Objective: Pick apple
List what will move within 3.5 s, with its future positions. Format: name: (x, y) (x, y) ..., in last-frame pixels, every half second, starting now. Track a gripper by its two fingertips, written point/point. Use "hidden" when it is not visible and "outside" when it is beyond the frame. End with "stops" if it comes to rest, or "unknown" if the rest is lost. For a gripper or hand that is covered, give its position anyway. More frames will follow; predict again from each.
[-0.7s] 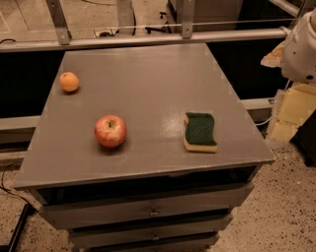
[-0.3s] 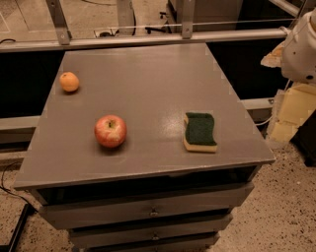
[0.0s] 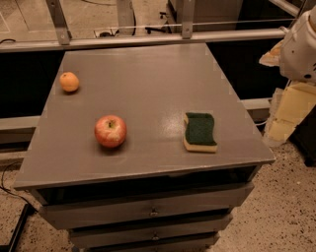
red apple: (111, 131) (111, 131) (111, 131) (111, 131) (111, 131) (111, 131) (111, 125) (112, 119)
robot gripper: (270, 143)/(260, 62) (218, 138)/(213, 62) (179, 140)/(178, 68) (148, 145)/(150, 77) (117, 150)/(121, 86) (108, 154)/(115, 96) (107, 145)/(112, 103) (108, 135)/(111, 104)

